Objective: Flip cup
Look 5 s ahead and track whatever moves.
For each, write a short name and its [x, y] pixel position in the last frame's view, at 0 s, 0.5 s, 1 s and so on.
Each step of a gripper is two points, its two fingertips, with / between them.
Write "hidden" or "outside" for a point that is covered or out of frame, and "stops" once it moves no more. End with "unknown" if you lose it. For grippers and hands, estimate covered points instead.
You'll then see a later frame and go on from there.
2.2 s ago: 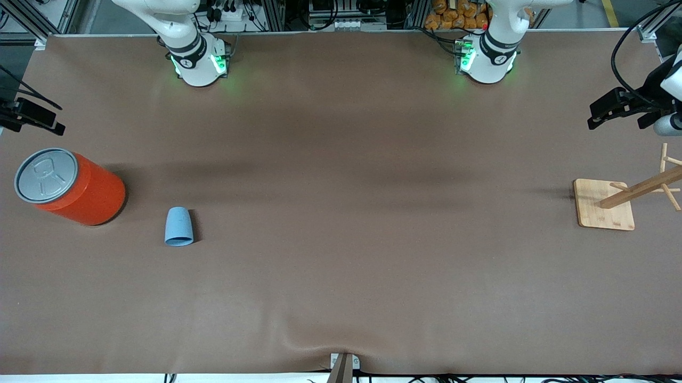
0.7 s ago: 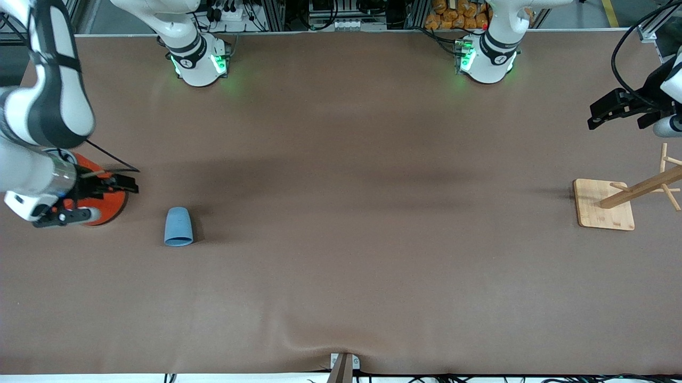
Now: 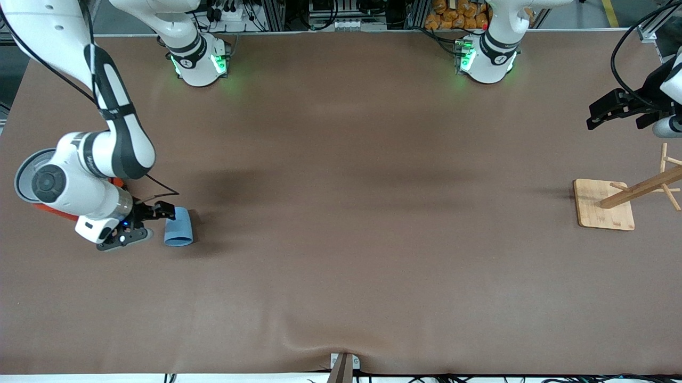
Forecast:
light blue cup: [179, 227] [179, 227] [194, 228] [257, 222] [294, 219] [314, 218] [319, 227] [319, 233] [319, 233] [319, 226] [320, 221]
robot's left gripper: [590, 126]/[636, 125] [589, 128]/[634, 126] [583, 131]/[628, 130] [581, 131]/[625, 130] [579, 131]/[623, 131] [579, 132]/[622, 131] [577, 132]/[620, 132] [576, 132]/[619, 132] [554, 137]/[591, 140] [499, 161]/[523, 168] [463, 162]/[481, 170]
robot's right gripper: [142, 226]/[171, 217] [163, 237]/[190, 228] [178, 235]/[198, 224] [239, 240]/[251, 218] [315, 227]/[316, 204] [323, 228]/[321, 207] [315, 238]/[316, 211] [298, 226]/[311, 199] [270, 203]/[296, 179] [195, 168]/[237, 152] [112, 162]/[156, 157]

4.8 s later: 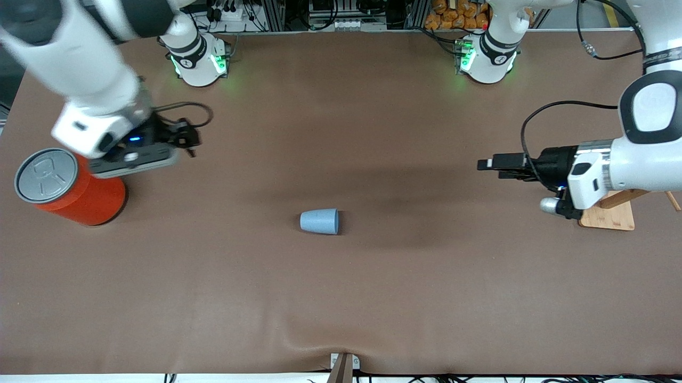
robot's left gripper: [477, 166]/[497, 173] [440, 161]/[455, 170] [395, 167]/[410, 176] [379, 185]/[390, 193] [364, 199]/[374, 205] [348, 208]/[358, 211] [337, 215]/[347, 218] [329, 215]/[340, 218] [323, 214]/[334, 216] [318, 211]/[327, 213] [321, 214]/[322, 214]
robot's right gripper: [146, 163]/[190, 154] [65, 161]/[108, 159] [45, 140]/[88, 140] [37, 132]/[81, 134] [42, 132]/[84, 134] [49, 134]/[90, 135] [53, 134]/[94, 136] [58, 134]/[99, 135] [62, 135]/[104, 135] [65, 135]/[106, 135] [67, 138]/[108, 137]

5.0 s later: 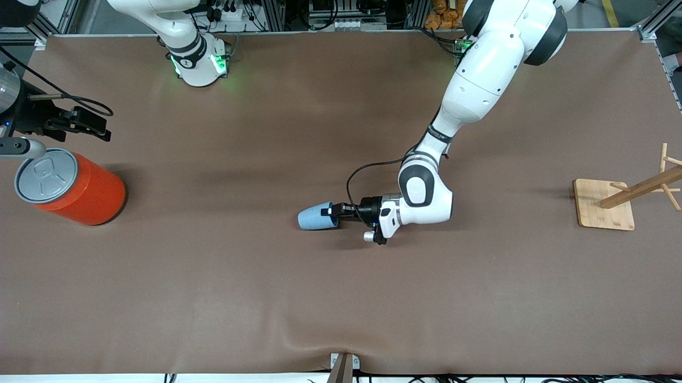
light blue cup: [318, 217] [319, 220] [323, 216] [374, 216] [451, 207] [478, 205] [493, 202] [500, 199] stops
robot's left gripper: [321, 213]/[322, 214] [322, 217]/[323, 217] [323, 214]/[324, 214] [373, 213]/[374, 213] [446, 197]/[448, 197] [487, 199]/[489, 199] [487, 194]/[489, 194] [496, 193]/[498, 193] [492, 191]/[504, 192] [492, 189]/[524, 192] [516, 197]/[553, 200]
robot's right gripper: [67, 138]/[108, 137] [68, 139]/[109, 138] [71, 139]/[112, 139] [71, 140]/[112, 139] [71, 140]/[112, 139] [72, 140]/[113, 139] [73, 142]/[114, 141] [80, 142]/[121, 140] stops

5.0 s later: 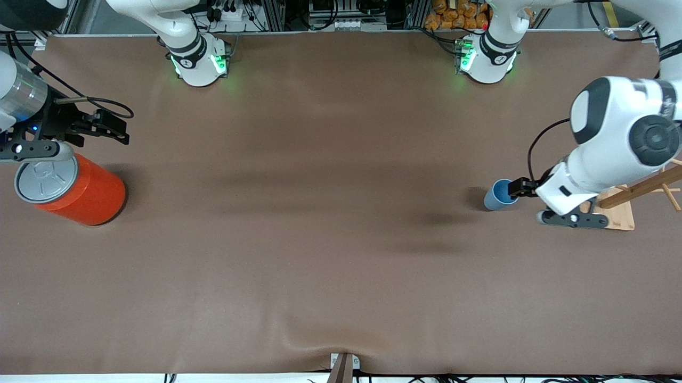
robot's left gripper: [513, 196]/[550, 199] [539, 204]/[578, 205] [555, 197]/[595, 198] [607, 154]/[655, 154] [608, 136]/[657, 138] [606, 131]/[654, 131] [605, 130]/[652, 129] [605, 131]/[651, 128] [602, 130]/[649, 128] [596, 130]/[643, 128] [592, 124]/[638, 123]
robot's right gripper: [85, 143]/[126, 140] [63, 142]/[104, 143] [48, 140]/[89, 141] [42, 138]/[83, 138] [46, 138]/[87, 139] [45, 134]/[86, 135] [35, 137]/[77, 138] [34, 142]/[76, 143] stops

